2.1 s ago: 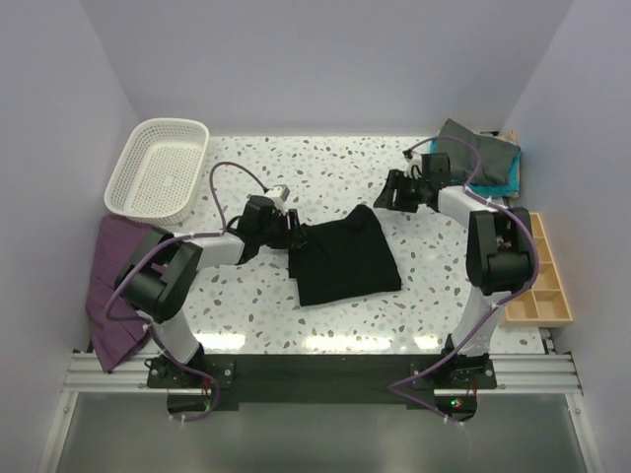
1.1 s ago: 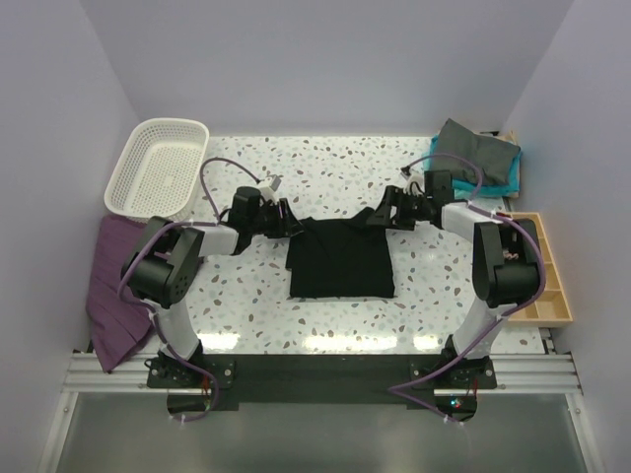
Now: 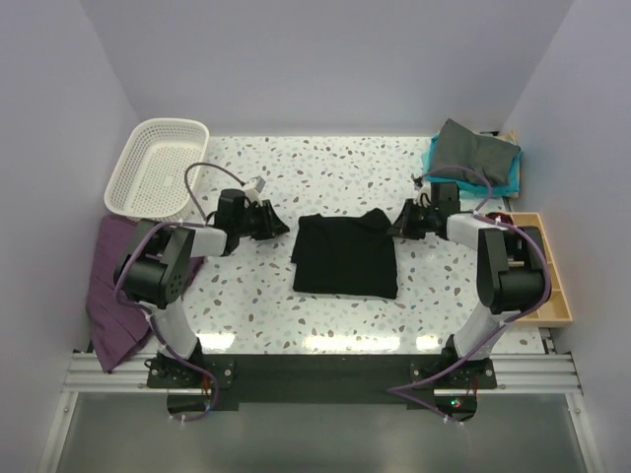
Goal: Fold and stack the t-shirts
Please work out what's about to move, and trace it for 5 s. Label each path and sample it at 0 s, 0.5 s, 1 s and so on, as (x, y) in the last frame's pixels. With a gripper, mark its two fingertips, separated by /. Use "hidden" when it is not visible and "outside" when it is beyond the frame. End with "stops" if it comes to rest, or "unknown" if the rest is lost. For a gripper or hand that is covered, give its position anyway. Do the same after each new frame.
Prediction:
robot's left gripper: (283, 230)/(289, 229) (285, 227)/(299, 227) (304, 222)/(318, 223) (311, 223)/(316, 223) (308, 223)/(308, 223) (296, 224)/(297, 224) (287, 206)/(306, 208) (313, 266)/(329, 269) (311, 260)/(328, 265) (312, 291)/(328, 295) (304, 283)/(322, 288)
robot's right gripper: (388, 232)/(388, 232) (386, 222)/(401, 226) (382, 207)/(396, 211) (384, 215)/(391, 217) (389, 219)/(390, 220) (387, 216)/(403, 222) (380, 199)/(396, 203) (358, 260)/(373, 265) (353, 245)/(369, 245) (351, 283)/(368, 286) (361, 260)/(388, 260)

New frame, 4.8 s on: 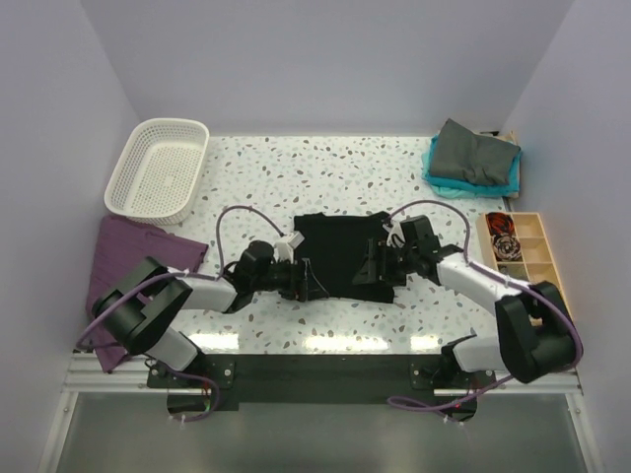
black t-shirt: (344, 256) (344, 256) (344, 256) (336, 257) (326, 258) (364, 216) (409, 159) (438, 149) (459, 145) (460, 149) (455, 153)
robot's left gripper: (312, 291)/(328, 295) (289, 246)/(316, 251) (272, 247)/(299, 247) (295, 239)/(317, 241) (300, 240)/(320, 241) (292, 245)/(315, 246) (295, 239)/(317, 241) (301, 234)/(323, 235) (305, 235)/(326, 235) (307, 235)/(328, 235) (298, 227)/(322, 228)
robot's right gripper: (354, 280)/(373, 283) (378, 243)/(408, 246) (379, 252)/(406, 259) (354, 243)/(371, 248) (339, 253)/(340, 253) (375, 200)/(375, 200) (420, 136)/(421, 136) (457, 143)/(458, 143) (485, 144)/(486, 144) (487, 136)/(511, 154) (461, 150)/(487, 166)

